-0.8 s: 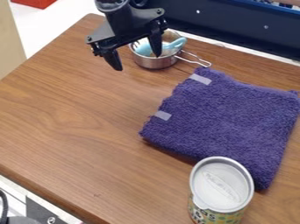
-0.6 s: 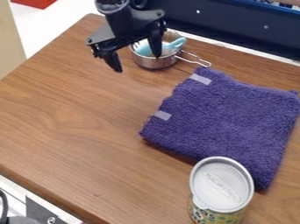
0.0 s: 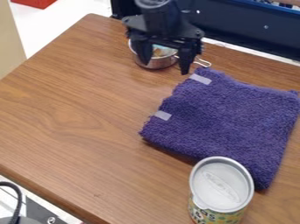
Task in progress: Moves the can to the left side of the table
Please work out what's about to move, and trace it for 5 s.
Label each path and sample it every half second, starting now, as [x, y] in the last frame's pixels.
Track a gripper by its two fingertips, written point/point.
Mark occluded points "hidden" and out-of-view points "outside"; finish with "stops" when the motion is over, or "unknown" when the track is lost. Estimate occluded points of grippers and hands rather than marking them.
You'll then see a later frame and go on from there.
patterned can with gray lid: [219, 194] [219, 194] [219, 194] [216, 195] [208, 193] [188, 185] [156, 168] [118, 148] [93, 135] [72, 124] [59, 118]
black robot gripper: [146, 65]/[184, 74] [200, 84]/[228, 107] [253, 126]/[265, 157] [249, 157]/[258, 191] [241, 176]/[245, 212] [226, 175]/[223, 210] [194, 160]/[187, 194] [158, 138]/[148, 170] [133, 122]/[122, 154] [110, 108]/[99, 140] [96, 99]/[86, 131]

